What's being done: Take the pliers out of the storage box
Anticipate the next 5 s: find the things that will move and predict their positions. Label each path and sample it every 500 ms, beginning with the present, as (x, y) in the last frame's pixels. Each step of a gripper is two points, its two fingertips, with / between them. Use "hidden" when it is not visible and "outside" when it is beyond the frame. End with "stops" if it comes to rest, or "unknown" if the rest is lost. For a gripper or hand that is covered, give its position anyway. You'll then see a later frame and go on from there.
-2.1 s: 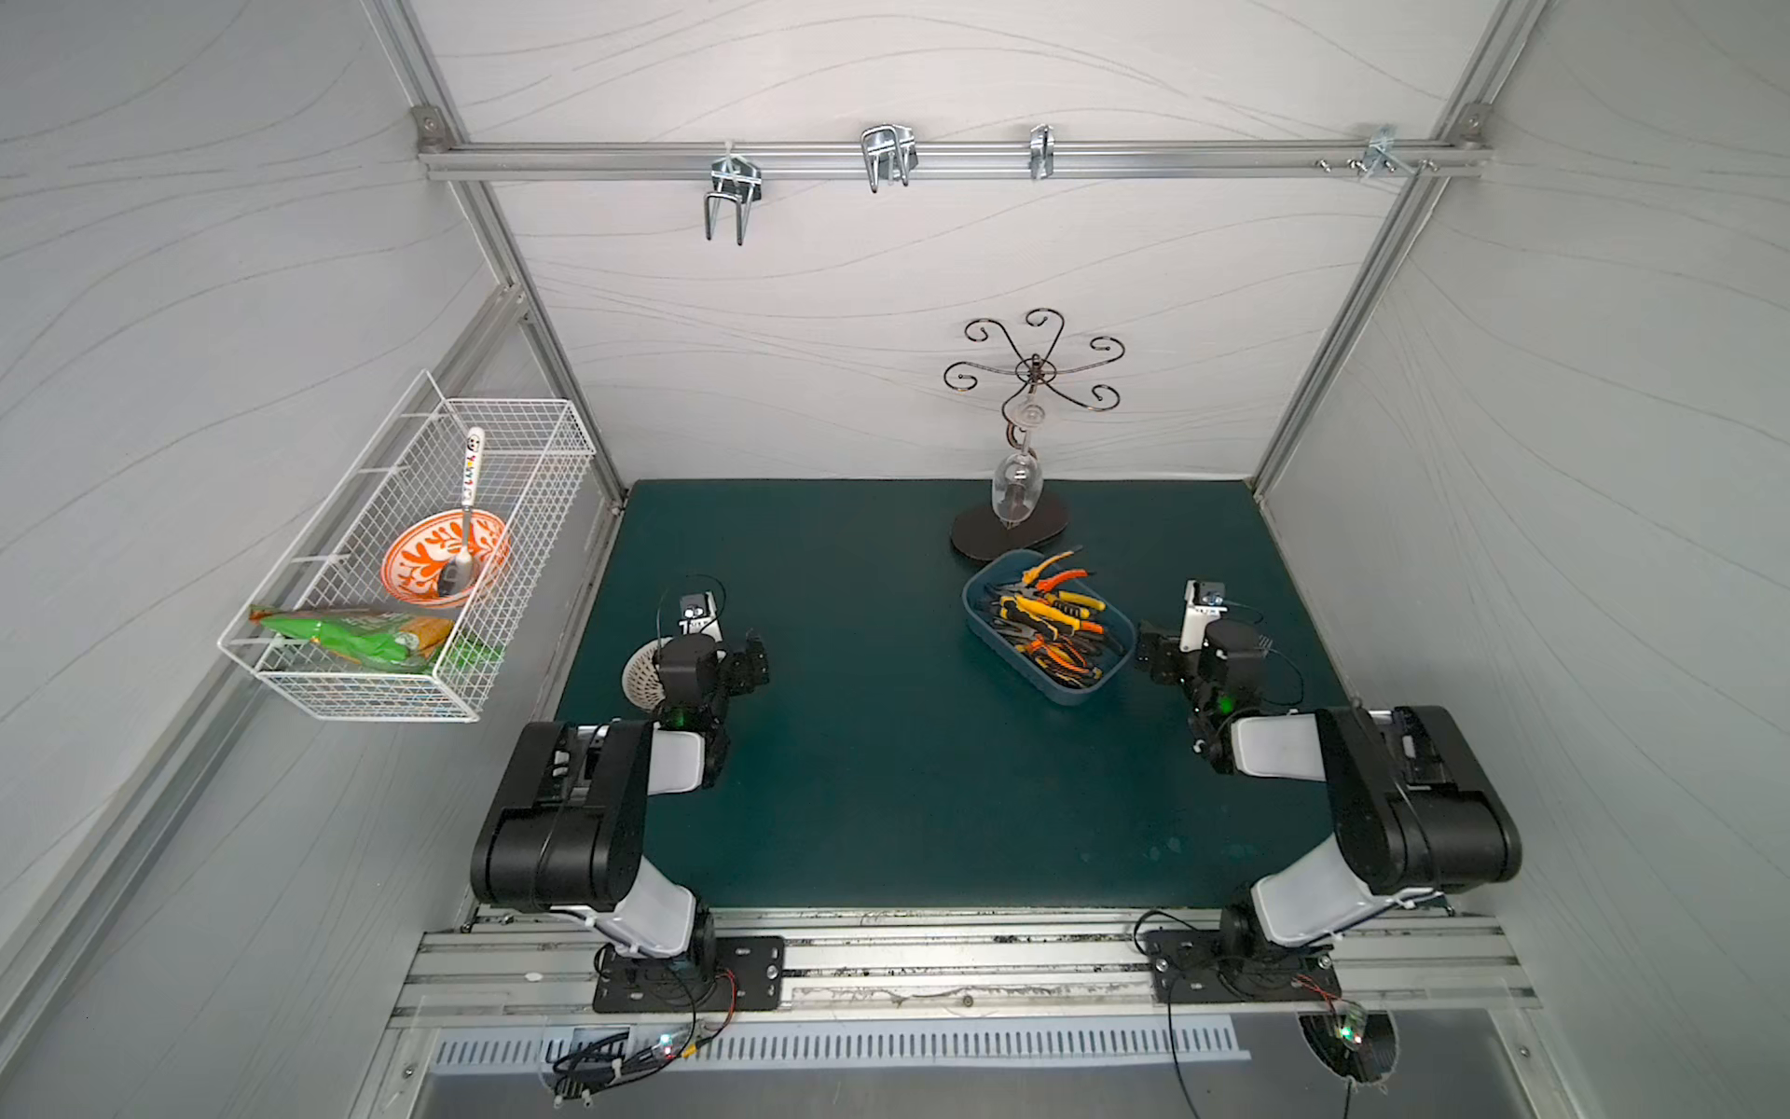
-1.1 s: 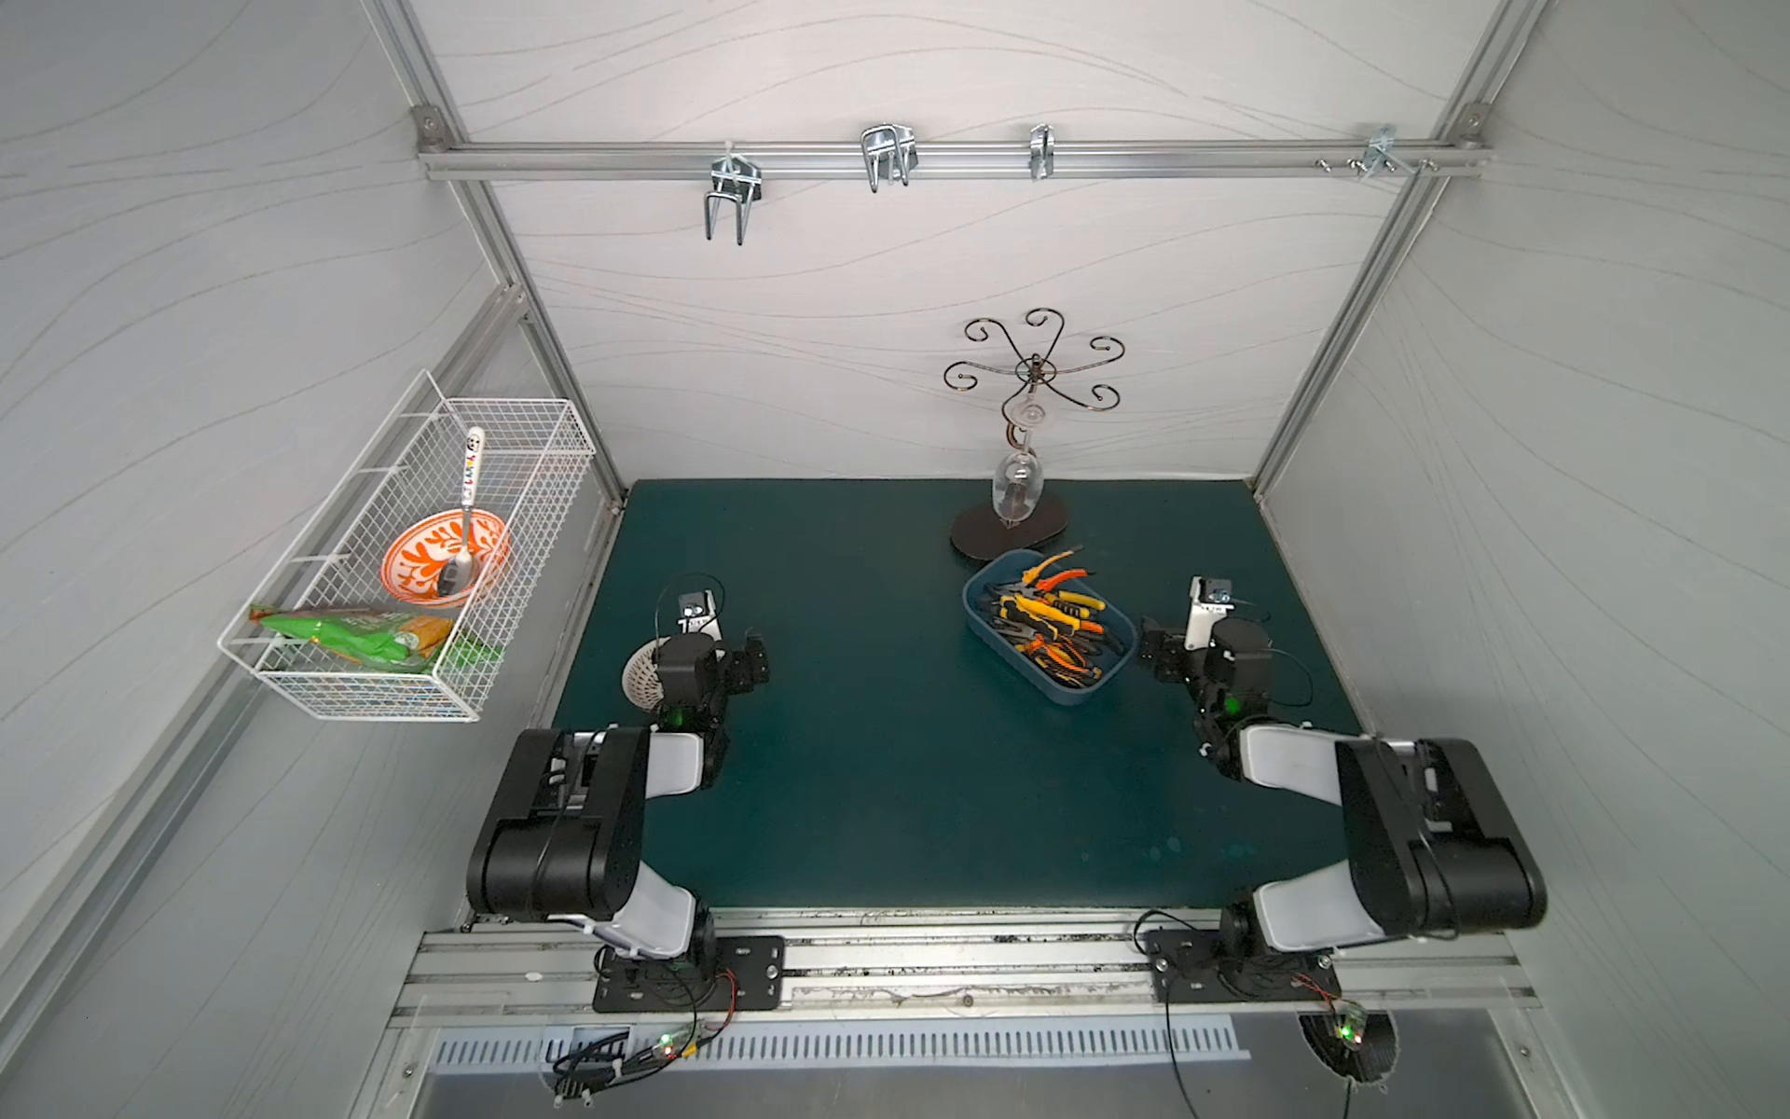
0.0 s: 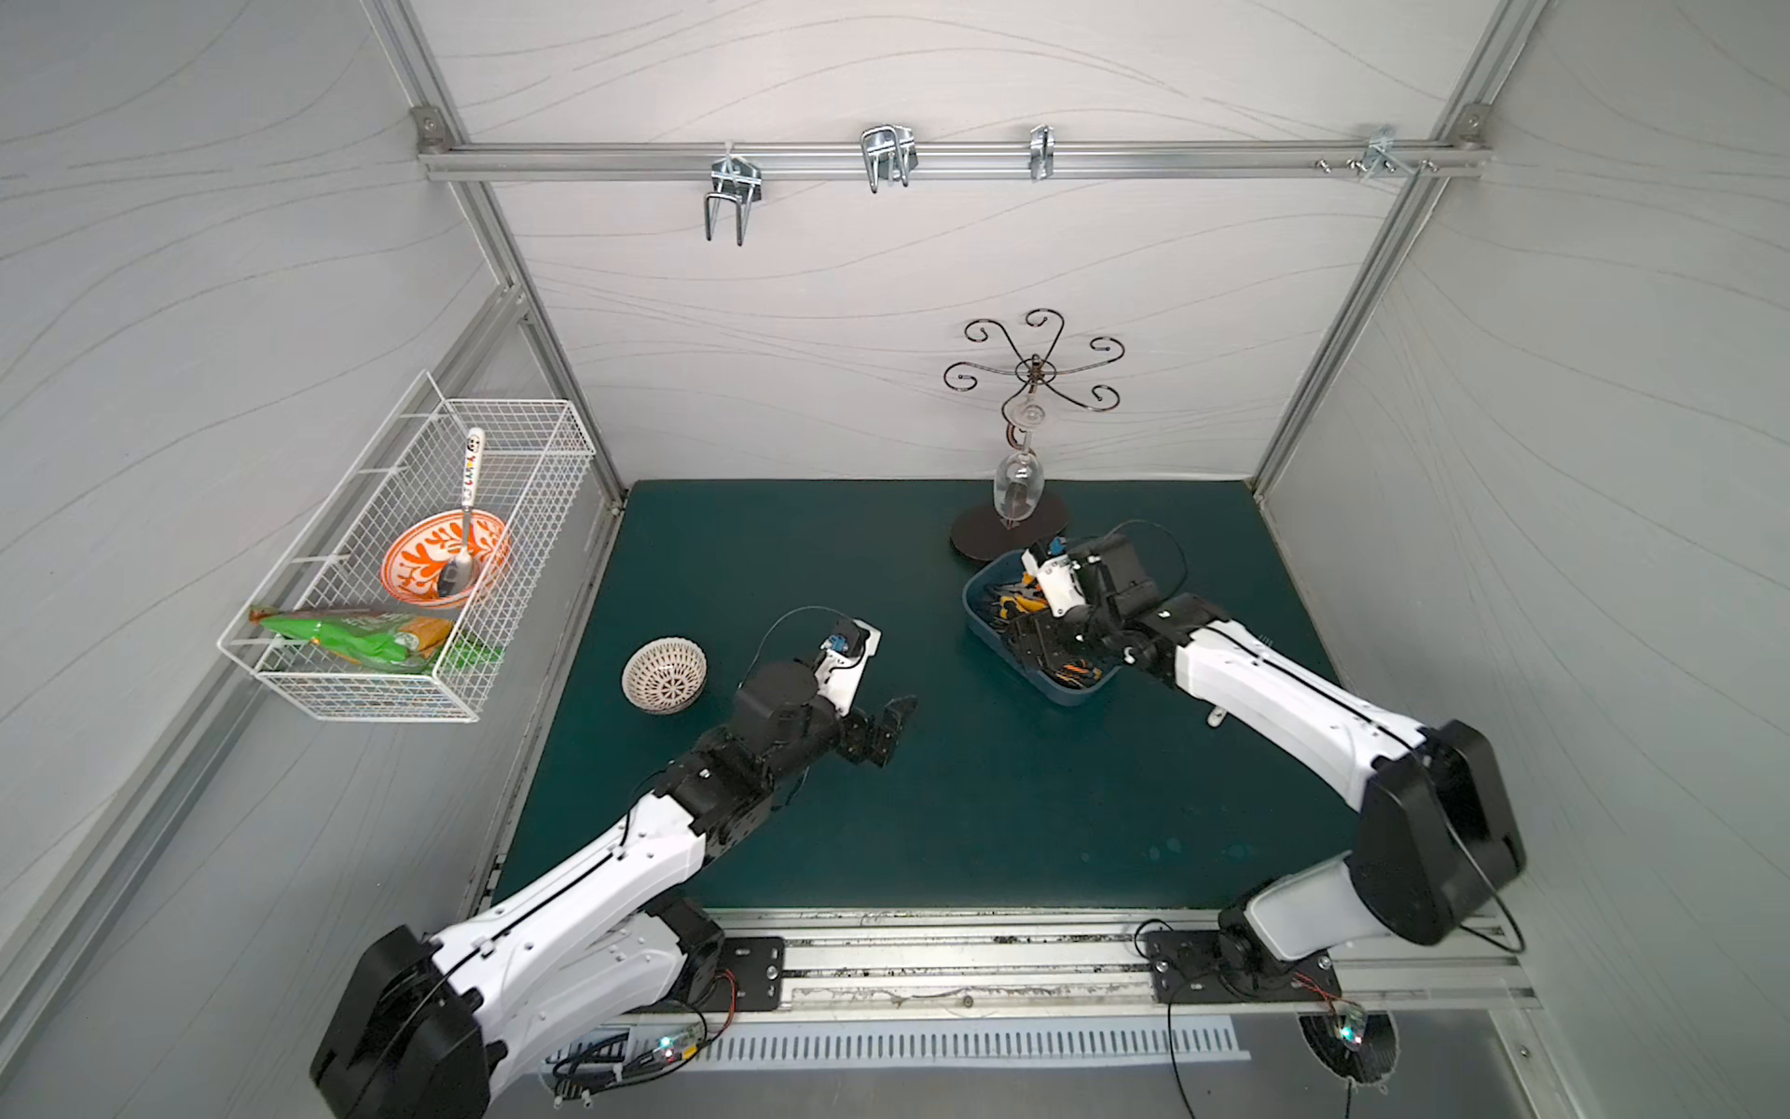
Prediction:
blue storage box: (1049, 624) (1054, 625) (1065, 626) (1104, 627) stops
yellow-handled combination pliers: (1049, 610) hidden hidden hidden hidden (1113, 610) (1113, 609) (1110, 606) (1099, 590) (1088, 584) (1077, 582)
orange long-nose pliers: (1057, 652) (1059, 653) (1064, 654) (1093, 653) (1102, 648) (1102, 646) (1102, 646) (1102, 646) (1102, 646) (1102, 646) hidden
left gripper: (909, 697)/(917, 708) (903, 726)/(911, 737) (903, 729)/(909, 740) (904, 730)/(911, 741) (916, 728)/(924, 739) (936, 724)/(942, 735) (934, 721)/(940, 732) (935, 714)/(941, 725) (952, 671)/(958, 688) (1003, 594)/(1015, 614) (1043, 558)/(1053, 578)
right gripper: (1024, 613)/(1015, 641) (1011, 625)/(1012, 650) (1008, 622)/(1012, 645) (1035, 611)/(1040, 630) (1066, 589)/(1070, 612) (1091, 572)/(1095, 598) (1080, 592)/(1091, 612) (1083, 608)/(1094, 622) (1091, 619)/(1093, 633) (1086, 629)/(1084, 643) (1081, 621)/(1077, 635)

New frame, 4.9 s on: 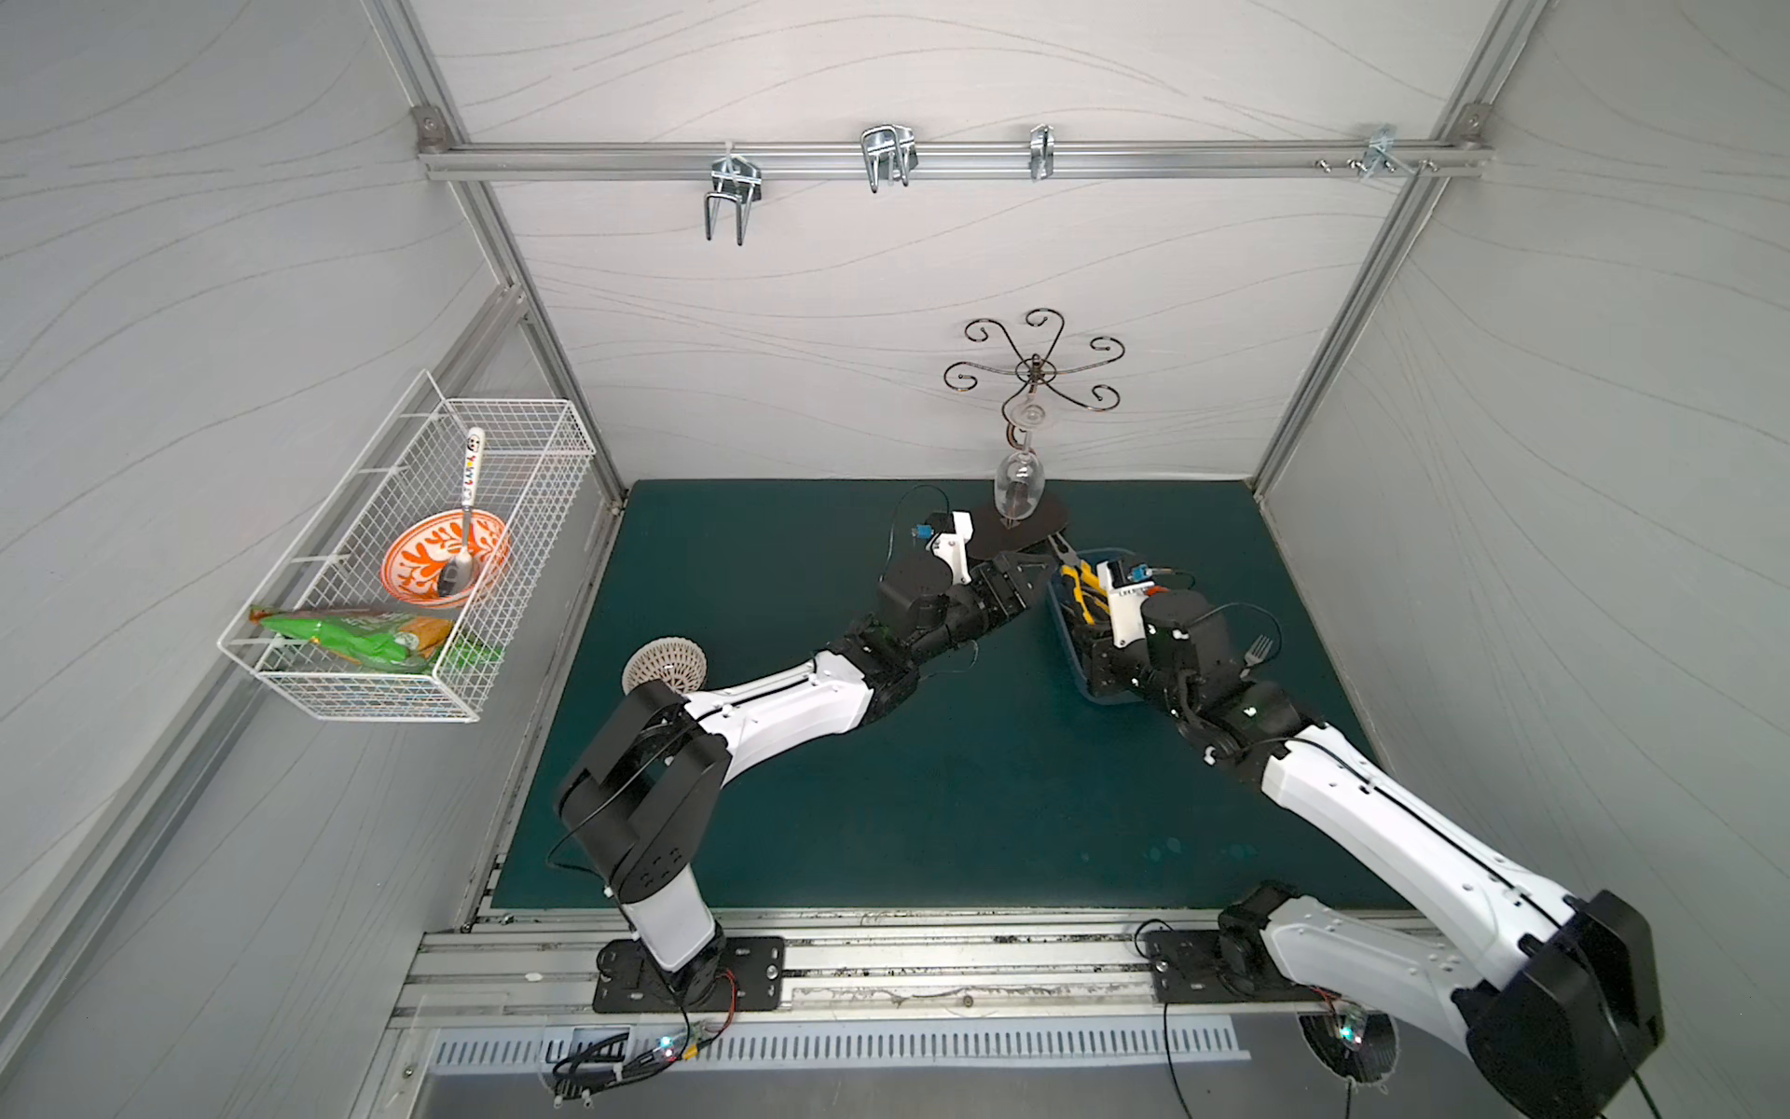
yellow-handled combination pliers: (1080, 582) (1071, 582) (1070, 584) (1069, 587) (993, 615) (991, 632) stops
left gripper: (1041, 559)/(1052, 579) (1049, 554)/(1057, 573) (1046, 558)/(1055, 573) (1044, 562)/(1052, 573) (973, 582)/(979, 593) (980, 601)/(986, 612) (995, 599)/(1000, 610) (998, 590)/(998, 614) (972, 596)/(974, 626) (975, 637)/(970, 670) (988, 685)/(977, 722)
right gripper: (1082, 621)/(1080, 635) (1077, 621)/(1071, 635) (1070, 624)/(1065, 642) (1064, 626)/(1058, 648) (1054, 655)/(1052, 685) (1042, 662)/(1047, 693) (1041, 667)/(1048, 698) (1045, 667)/(1051, 697) (1083, 626)/(1085, 659) (1112, 597)/(1117, 626) (1130, 582)/(1141, 605)

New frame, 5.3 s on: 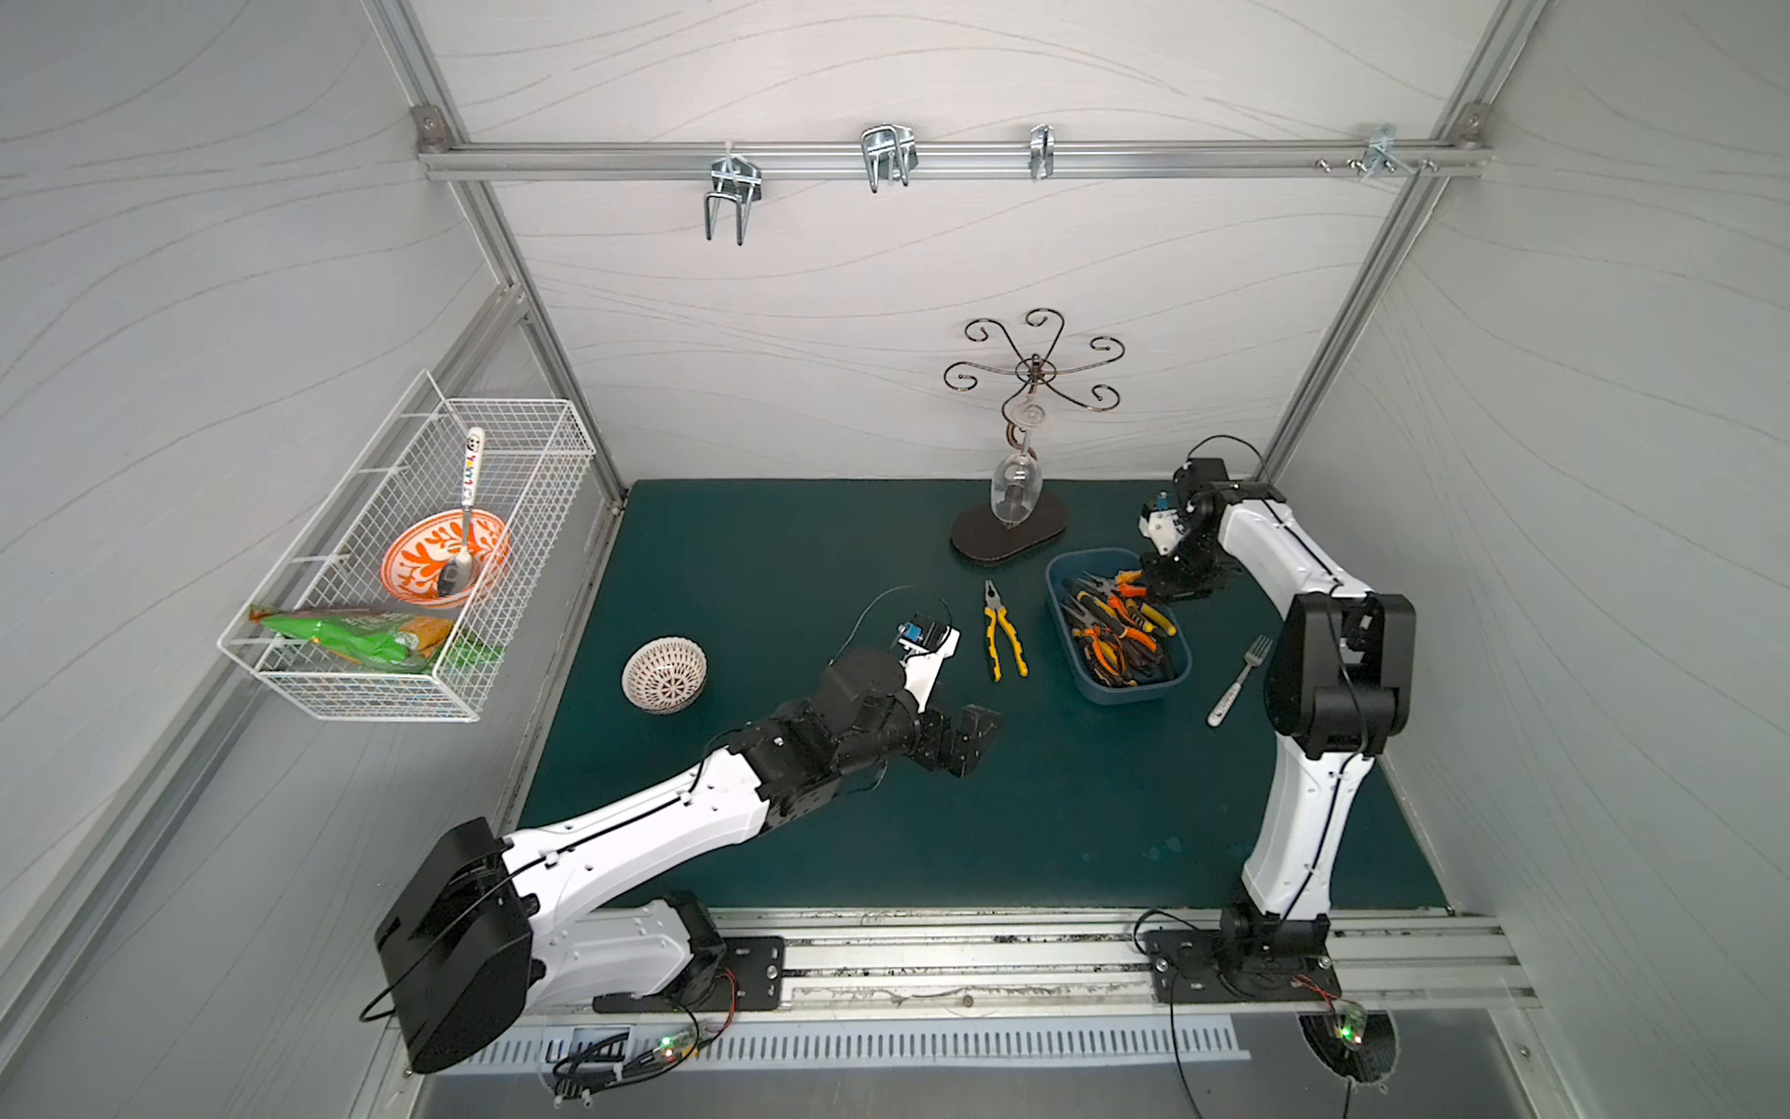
red-orange needle-nose pliers: (1124, 593) (1119, 586) (1115, 566) (1091, 554) (1063, 571) (1047, 581) (1034, 595) (976, 630) (947, 641) stops
left gripper: (996, 713)/(982, 753) (992, 714)/(979, 750) (987, 683)/(982, 717) (1007, 621)/(1010, 652) (1043, 565)/(1052, 590) (1031, 565)/(1040, 582) (1021, 573)/(1028, 587) (966, 608)/(972, 620) (941, 619)/(945, 632) (951, 618)/(954, 632) (965, 613)/(957, 638)
right gripper: (1141, 573)/(1155, 593) (1135, 581)/(1144, 593) (1140, 582)/(1144, 593) (1124, 585)/(1127, 596) (1099, 601)/(1099, 613) (1085, 607)/(1085, 621) (1073, 612)/(1075, 636) (1035, 653)/(1046, 682) (1011, 680)/(1027, 708) stops

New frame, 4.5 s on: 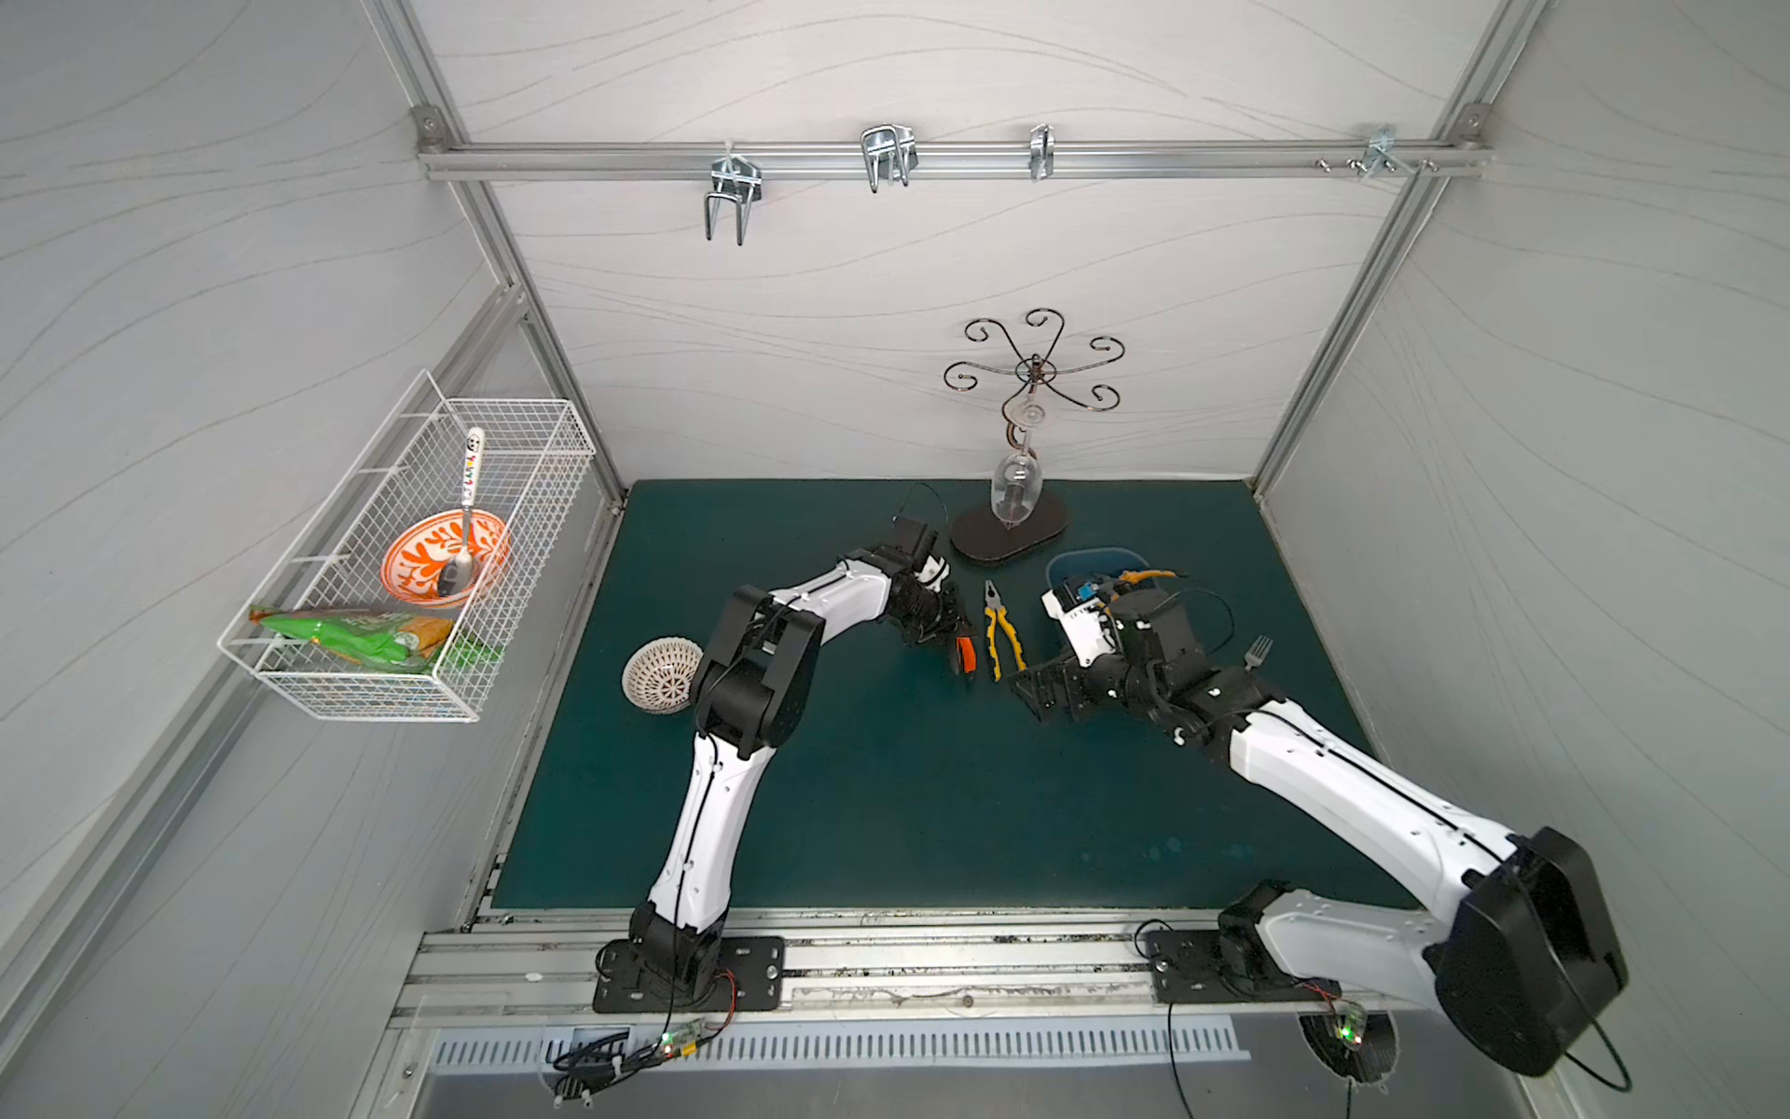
left gripper: (951, 618)/(954, 632) (965, 613)/(957, 638) (950, 614)/(947, 645) (959, 641)/(954, 675) (987, 684)/(974, 717) (980, 672)/(973, 705) (972, 657)/(966, 688) (962, 646)/(958, 676) stops
right gripper: (1012, 680)/(1029, 708) (1018, 669)/(1029, 699) (1067, 630)/(1073, 663) (1094, 605)/(1101, 635) (1093, 596)/(1107, 620) (1092, 597)/(1105, 617) (1093, 598)/(1105, 616) (1101, 606)/(1108, 620) (1085, 620)/(1093, 637) (1078, 602)/(1089, 621) (1070, 603)/(1082, 620)

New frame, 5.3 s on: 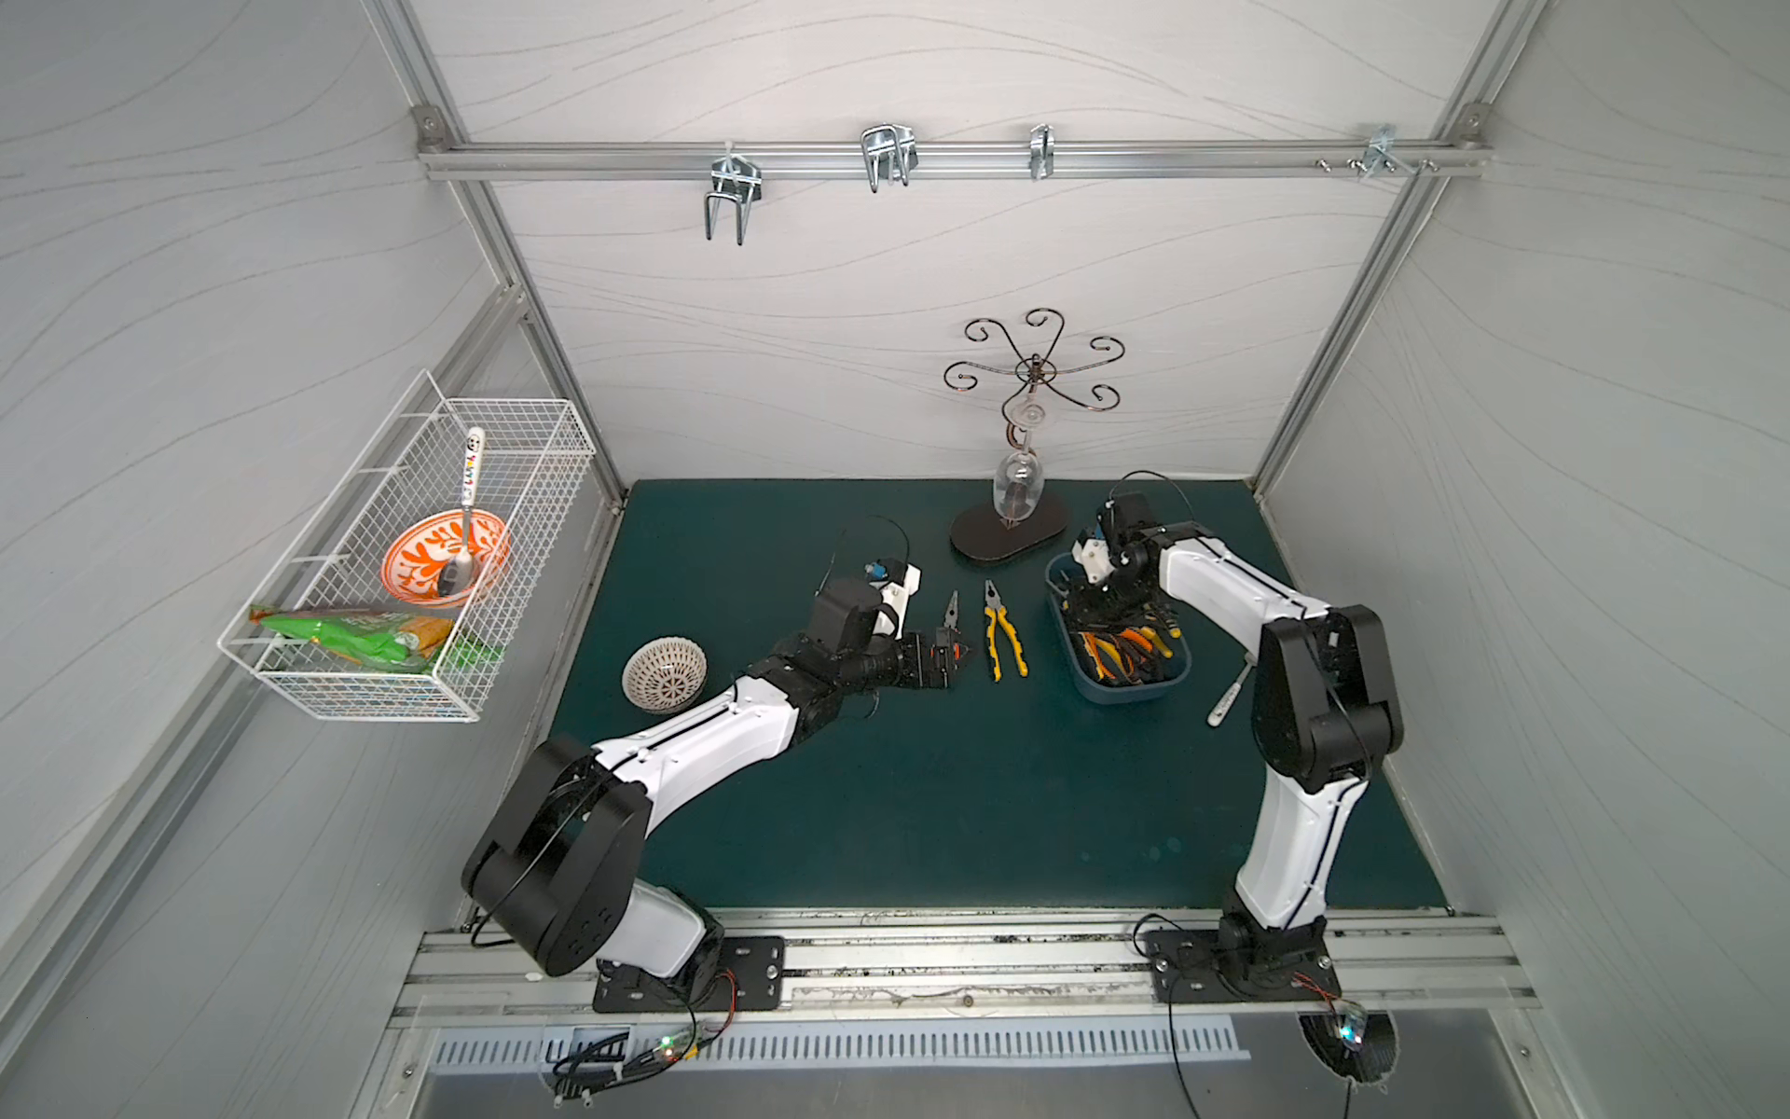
yellow and black pliers: (1105, 621) (1085, 611) (1066, 601) (1047, 614) (1038, 617) (999, 625) (933, 627) (887, 613) (887, 627) stops
left gripper: (959, 643)/(957, 674) (963, 625)/(964, 656) (993, 590)/(998, 621) (1032, 575)/(1040, 596) (1022, 582)/(1028, 596) (981, 587)/(986, 599) (922, 585)/(923, 596) (887, 571)/(881, 582) (890, 584)/(880, 596) stops
right gripper: (1066, 607)/(1077, 621) (1070, 616)/(1076, 627) (1066, 618)/(1068, 629) (1053, 618)/(1056, 634) (1048, 616)/(1051, 639) (1019, 631)/(1029, 662) (987, 652)/(1001, 683) stops

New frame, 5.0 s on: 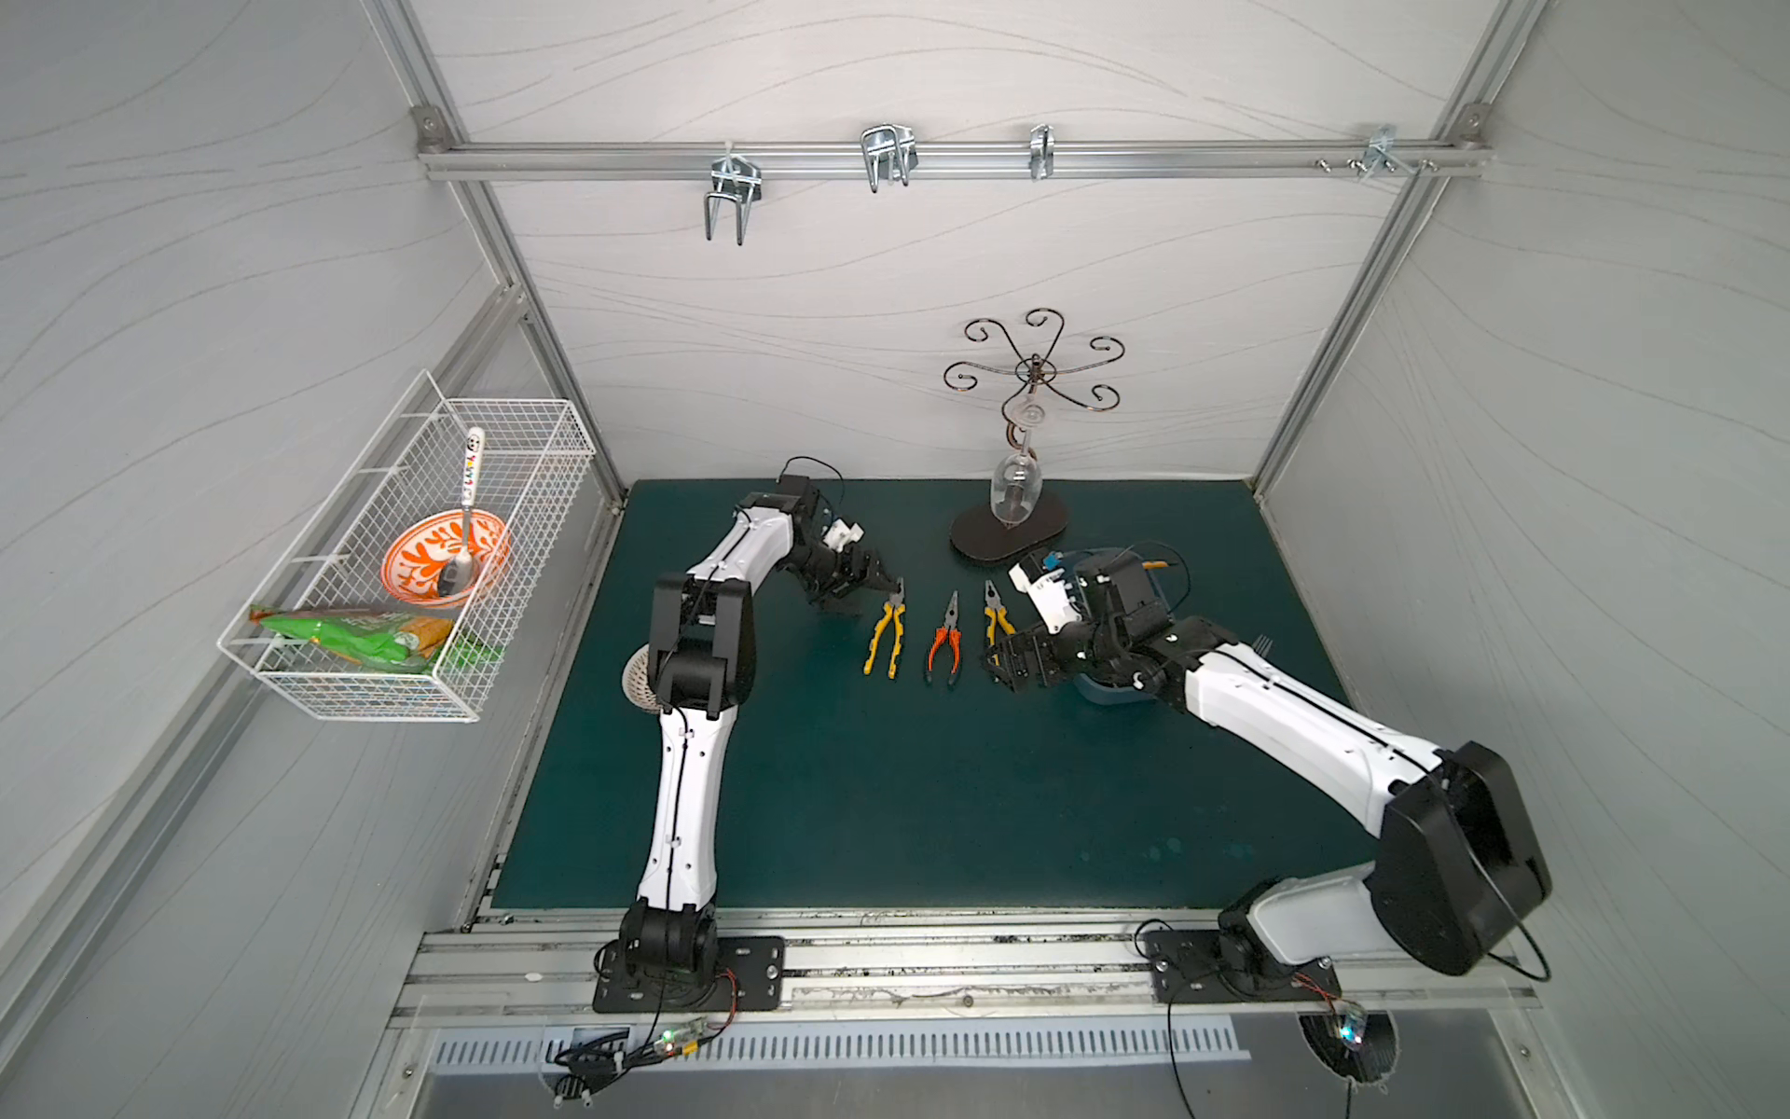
orange long-nose pliers: hidden hidden (1110, 627) (1109, 626) (1106, 624) (1103, 622) (1087, 608) (1060, 604) (1045, 607) (1018, 619) (984, 638)
left gripper: (892, 576)/(870, 596) (933, 631)/(913, 656) (974, 686)/(956, 717) (987, 697)/(972, 730) (981, 679)/(970, 711) (975, 662)/(968, 693) (990, 618)/(991, 648) (1020, 580)/(1027, 605) (1029, 573)/(1036, 592) (1004, 587)/(1010, 600) (971, 604)/(976, 615)
right gripper: (984, 655)/(1001, 683) (1043, 631)/(1056, 658) (1101, 608)/(1111, 634) (1125, 606)/(1133, 629) (1127, 620)/(1133, 639) (1129, 633)/(1133, 648) (1117, 634)/(1118, 648) (1086, 634)/(1086, 648) (1068, 635)/(1068, 655) (1049, 641)/(1052, 668) (1024, 649)/(1032, 680)

